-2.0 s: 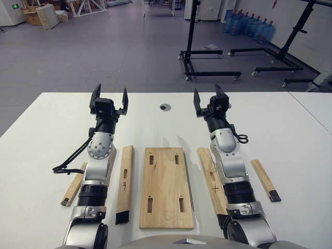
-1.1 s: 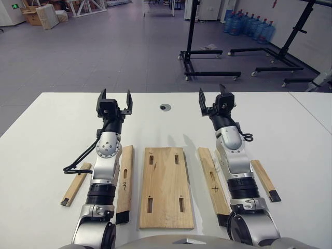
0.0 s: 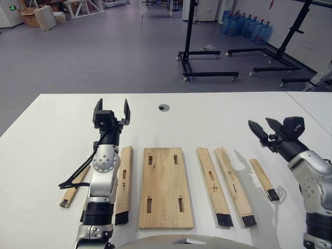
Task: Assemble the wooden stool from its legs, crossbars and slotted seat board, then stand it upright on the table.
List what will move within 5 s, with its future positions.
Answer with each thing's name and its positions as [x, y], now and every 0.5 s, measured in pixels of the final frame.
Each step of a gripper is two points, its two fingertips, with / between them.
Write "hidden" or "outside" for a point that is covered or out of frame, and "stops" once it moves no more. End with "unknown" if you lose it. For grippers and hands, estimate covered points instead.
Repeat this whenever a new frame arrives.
short wooden crossbar: [266, 180] [263, 179] [261, 179] [203, 129] [154, 94] [146, 110] [150, 112] [139, 115] [111, 125] [95, 146] [89, 156]
left gripper: [102, 98]/[126, 99] [98, 102]/[122, 102] [95, 107]/[119, 105] [123, 101]/[139, 100] [146, 97]/[155, 96] [145, 96]/[151, 94] [148, 100]/[153, 99] [135, 103]/[140, 102] [107, 113]/[111, 112] [93, 133]/[98, 133] [87, 144]/[92, 144]
right gripper: [248, 120]/[266, 118] [252, 149]/[265, 147] [256, 178]/[265, 177] [200, 134]/[208, 130] [154, 103]/[161, 96] [147, 118]/[153, 110] [150, 120]/[156, 112] [169, 109]/[177, 103] [196, 93]/[208, 89] [206, 98]/[219, 96] [210, 99]/[224, 99]

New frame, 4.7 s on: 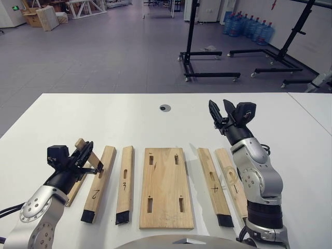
short wooden crossbar: [89, 154] [89, 158] [90, 160] [91, 162] [92, 163] [93, 163] [93, 163] stops
left gripper: [88, 142]/[93, 142] [87, 145]/[92, 145] [86, 143]/[93, 143] [86, 137]/[94, 138] [88, 131]/[96, 133] [91, 126]/[100, 127] [88, 113]/[96, 114] [64, 95]/[75, 97] [73, 159]/[85, 163] [86, 170]/[102, 177] [89, 178]/[105, 186]
right gripper: [210, 100]/[224, 99] [211, 99]/[225, 99] [211, 98]/[225, 98] [212, 97]/[225, 97] [211, 95]/[225, 95] [210, 91]/[224, 92] [211, 89]/[225, 89] [216, 93]/[230, 93] [216, 97]/[231, 99] [214, 101]/[229, 102] [213, 99]/[227, 100]

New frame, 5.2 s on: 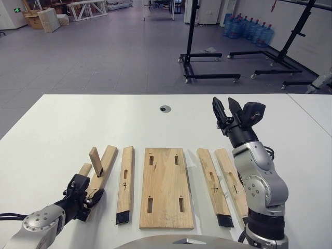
short wooden crossbar: [95, 161] [109, 139] [123, 116] [137, 93] [141, 98] [144, 102] [160, 125] [162, 134] [163, 141] [162, 142] [162, 137]
wooden leg marked 2: [98, 183] [122, 160] [145, 137] [169, 114] [174, 113] [179, 112] [187, 125] [191, 132] [192, 137] [191, 137] [189, 134]
left gripper: [89, 182]/[104, 189] [110, 163]/[123, 171] [131, 144]/[142, 153] [153, 125]/[161, 134] [144, 128]/[151, 137] [136, 132]/[142, 139] [130, 130]/[136, 136] [127, 128]/[133, 134] [127, 129]/[133, 134] [127, 130]/[133, 135] [127, 133]/[134, 138]
right gripper: [214, 96]/[228, 98] [202, 95]/[210, 94] [190, 93]/[191, 90] [178, 91]/[172, 87] [182, 94]/[177, 87] [186, 98]/[183, 88] [183, 124]/[184, 110] [188, 132]/[186, 118] [190, 136]/[187, 123] [192, 134]/[190, 119] [198, 121]/[198, 104]

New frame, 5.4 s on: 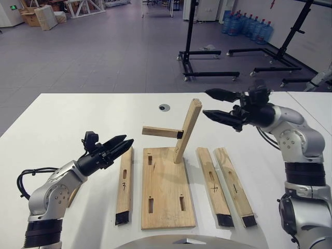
wooden leg marked 1: [234, 186] [234, 186] [234, 186] [234, 186] [230, 164] [183, 138] [156, 126] [155, 137] [152, 144] [147, 146] [142, 147]
left gripper: [127, 135]/[134, 140] [120, 138]/[129, 141] [113, 141]/[124, 144] [117, 142]/[128, 145] [117, 139]/[128, 141] [134, 133]/[141, 144] [146, 129]/[151, 144] [149, 131]/[155, 145] [147, 135]/[156, 149] [145, 135]/[151, 148] [142, 135]/[146, 147]
right gripper: [202, 111]/[205, 91] [212, 129]/[225, 119] [228, 163]/[253, 160] [224, 189]/[243, 185] [222, 164]/[236, 164] [187, 154]/[195, 143] [162, 151]/[166, 134] [157, 161]/[160, 144] [159, 168]/[160, 149] [160, 169]/[161, 149] [161, 171]/[161, 149]

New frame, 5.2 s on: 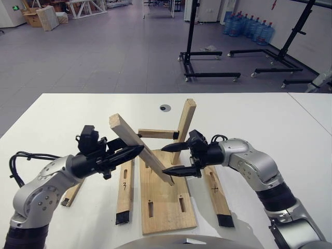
short wooden crossbar: [158, 134] [158, 134] [158, 134] [158, 134] [158, 135] [159, 135] [160, 134] [161, 133] [164, 136] [167, 139] [168, 140]
wooden leg marked 2: [183, 132] [183, 132] [183, 132] [183, 132] [183, 132] [184, 132] [185, 131] [186, 131] [190, 132] [194, 134] [195, 134]
wooden leg marked 1: [141, 148] [122, 149] [125, 140] [127, 142] [128, 140] [129, 138] [133, 136] [136, 135] [139, 135] [143, 136] [143, 136]
left gripper: [141, 135]/[144, 147] [125, 138]/[127, 150] [127, 130]/[130, 144] [131, 133]/[133, 147] [131, 131]/[131, 143] [132, 128]/[132, 140] [136, 127]/[135, 137] [140, 125]/[139, 135] [143, 126]/[142, 137] [147, 128]/[146, 139] [147, 128]/[146, 140]
right gripper: [162, 171]/[161, 149] [184, 139]/[183, 114] [198, 74]/[206, 53] [189, 84]/[203, 64] [182, 95]/[194, 75] [179, 94]/[191, 73] [172, 92]/[185, 67] [166, 89]/[179, 61] [158, 107]/[166, 81] [150, 125]/[153, 100] [163, 120]/[168, 99]

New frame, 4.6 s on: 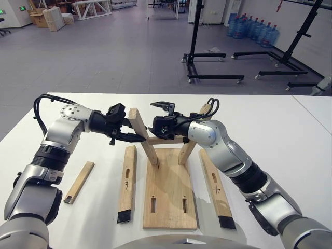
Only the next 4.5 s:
short wooden crossbar: [168, 140] [167, 139] [166, 138] [151, 136] [153, 135] [155, 135] [159, 136] stops
wooden leg marked 2: [195, 134] [194, 134] [192, 132] [177, 130] [178, 129] [181, 130] [185, 131] stops
wooden leg marked 1: [143, 136] [142, 136] [141, 135] [127, 134] [129, 132] [131, 132] stops
slotted wooden seat board: [169, 188] [169, 188] [168, 186] [157, 184] stops
left gripper: [147, 128]/[146, 140] [147, 128]/[146, 140] [145, 127]/[144, 139] [130, 127]/[130, 138] [133, 126]/[132, 136] [135, 125]/[134, 136] [139, 124]/[137, 135] stops
right gripper: [148, 128]/[150, 104] [177, 111]/[185, 94] [250, 71]/[272, 71] [181, 121]/[197, 117] [202, 115]/[219, 116] [191, 100]/[197, 95] [198, 108]/[200, 102] [198, 114]/[200, 107] [195, 118]/[197, 110] [194, 120]/[196, 110]

